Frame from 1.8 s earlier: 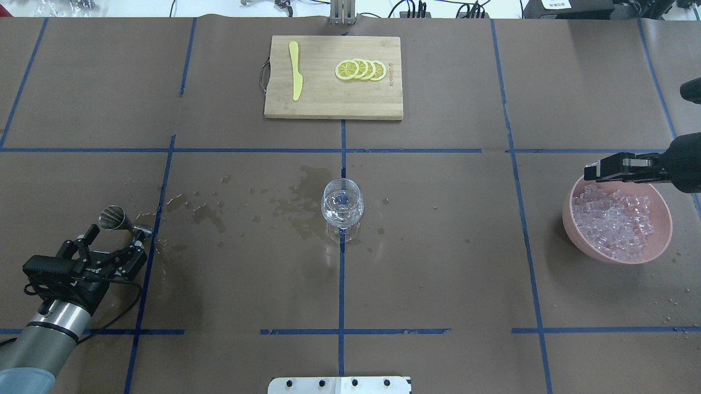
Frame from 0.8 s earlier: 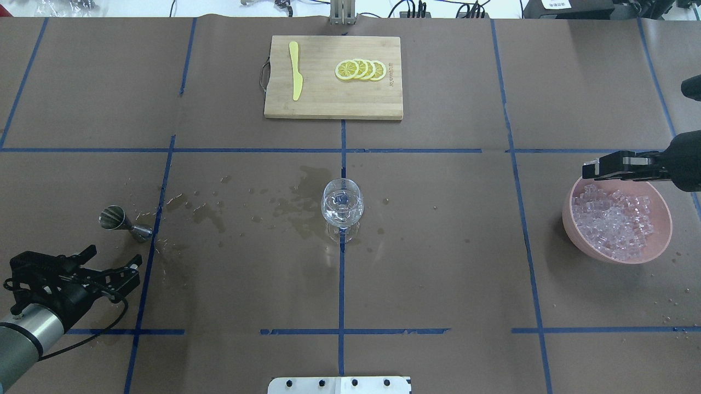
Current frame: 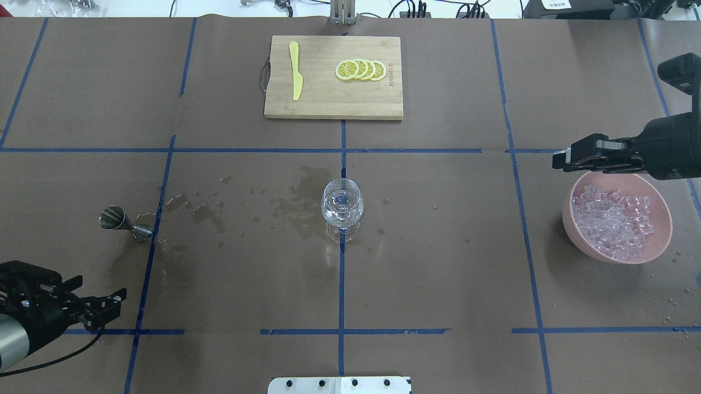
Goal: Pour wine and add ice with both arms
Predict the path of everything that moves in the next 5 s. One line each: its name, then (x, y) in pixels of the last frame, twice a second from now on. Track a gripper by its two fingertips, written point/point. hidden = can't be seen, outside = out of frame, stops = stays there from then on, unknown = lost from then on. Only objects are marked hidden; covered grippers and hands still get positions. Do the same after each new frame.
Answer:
clear ice cube: (558, 158) (518, 166) (465, 169) (401, 180) (373, 185) (347, 189) (330, 191) (326, 190) (330, 195) (342, 206) (342, 206)
robot's left gripper: (84, 282)/(124, 294) (78, 300)/(119, 313) (73, 314)/(116, 328) (62, 326)/(108, 340) (53, 336)/(101, 349) (50, 334)/(99, 348) (35, 317)/(86, 333) (26, 314)/(78, 331) (25, 313)/(77, 331) (21, 308)/(73, 326) (19, 305)/(72, 323)
robot's right gripper: (551, 165)/(560, 167) (515, 173)/(524, 175) (459, 175)/(468, 177) (397, 184)/(408, 186) (369, 193)/(381, 196) (348, 198)/(359, 200) (336, 196)/(348, 198) (332, 195)/(344, 197) (329, 193)/(348, 196) (319, 188)/(357, 195) (312, 186)/(355, 194)

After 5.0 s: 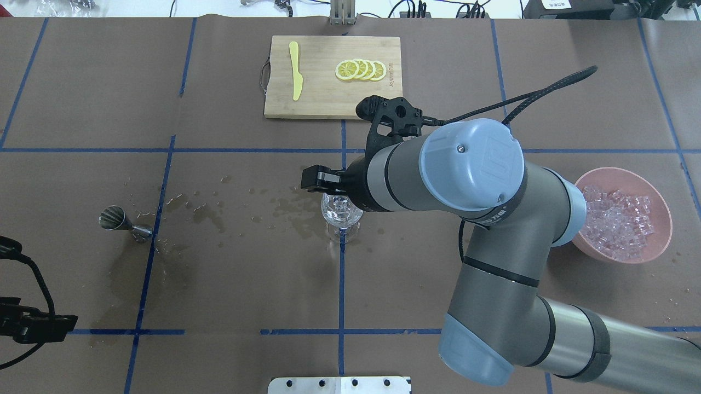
robot's left gripper: (19, 305)/(71, 322) (3, 280)/(54, 301) outside/(37, 241) outside outside outside outside outside outside outside outside
robot's right gripper: (312, 186)/(355, 194) (316, 173)/(365, 184) (368, 135)/(418, 148) (457, 107)/(506, 112) (532, 103)/(581, 99) (613, 102)/(660, 93) (693, 109)/outside outside outside outside outside

